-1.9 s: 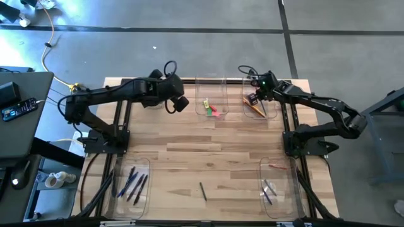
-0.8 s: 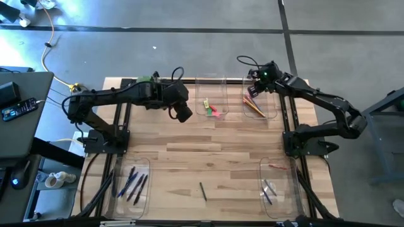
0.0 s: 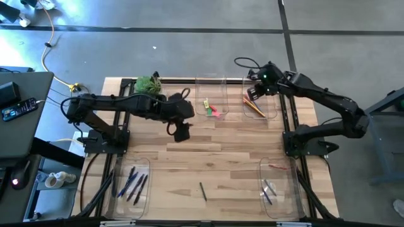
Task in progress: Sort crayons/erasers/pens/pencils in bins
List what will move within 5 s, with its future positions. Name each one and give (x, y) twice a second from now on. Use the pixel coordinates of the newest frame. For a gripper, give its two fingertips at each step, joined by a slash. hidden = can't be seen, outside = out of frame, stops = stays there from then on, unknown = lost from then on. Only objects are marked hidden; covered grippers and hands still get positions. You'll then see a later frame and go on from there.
dark green pencil: (203, 192) (203, 192) (203, 192) (203, 192) (203, 192) (203, 192) (203, 192) (203, 192) (206, 189) (206, 188) (211, 187)
robot's left gripper: (190, 115)/(192, 124) (194, 129)/(193, 139) (197, 148)/(194, 157) (202, 166)/(197, 174) (206, 172)/(201, 179) (207, 180)/(201, 188) (207, 182)/(201, 189) (205, 184)/(201, 189) (202, 185)/(202, 186) (202, 186)/(202, 186) (208, 185)/(208, 185)
robot's right gripper: (255, 88)/(258, 87) (245, 101)/(249, 100) (242, 112)/(246, 110) (241, 118)/(245, 117) (243, 120)/(247, 118) (244, 120)/(248, 118) (244, 120)/(248, 118) (244, 121)/(248, 119) (247, 130)/(251, 128) (252, 147)/(255, 145) (260, 162)/(262, 159)

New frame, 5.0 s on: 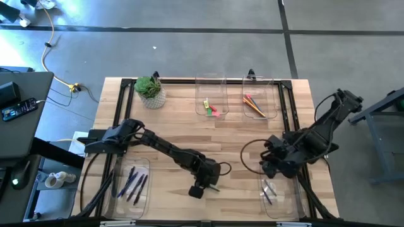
dark green pencil: (211, 187) (226, 186) (241, 184) (251, 177) (254, 170) (255, 163) (255, 163) (256, 163) (256, 163) (257, 161) (264, 163)
robot's left gripper: (208, 185)/(208, 185) (218, 187)/(218, 187) (239, 186)/(239, 186) (249, 179)/(249, 179) (252, 173)/(252, 173) (254, 167)/(254, 167) (254, 166)/(254, 167) (254, 167)/(254, 167) (254, 167)/(254, 167) (255, 163)/(255, 165) (252, 157)/(252, 160)
robot's right gripper: (260, 162)/(262, 159) (265, 172)/(266, 169) (268, 174)/(267, 170) (268, 170)/(267, 165) (266, 168)/(265, 163) (260, 163)/(260, 158) (262, 161)/(262, 156) (261, 161)/(261, 155) (253, 161)/(254, 156) (254, 160)/(254, 159) (262, 159)/(262, 159)

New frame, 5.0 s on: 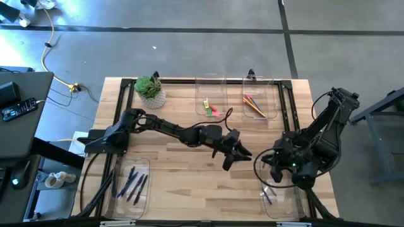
dark green pencil: (264, 163) (266, 178) (267, 187) hidden hidden hidden hidden hidden (270, 192) stops
robot's left gripper: (252, 157)/(252, 160) (241, 145)/(241, 147) (224, 146)/(224, 146) (205, 144)/(205, 144) (185, 139)/(185, 139) (170, 135)/(170, 135) (162, 132)/(162, 132) stops
robot's right gripper: (262, 159)/(262, 159) (272, 164)/(272, 164) (275, 178)/(275, 178) (274, 191)/(274, 191) (272, 193)/(274, 191) (267, 192)/(273, 188) (259, 179)/(264, 177) (252, 158)/(257, 156) (255, 139)/(258, 135) (269, 132)/(269, 126) (280, 139)/(276, 132)

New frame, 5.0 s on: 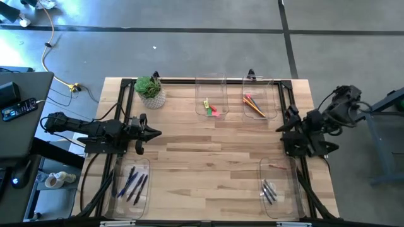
robot's right gripper: (280, 139)/(276, 132) (267, 149)/(264, 142) (256, 146)/(254, 140) (252, 145)/(250, 139) (255, 143)/(253, 137) (256, 139)/(254, 133) stops

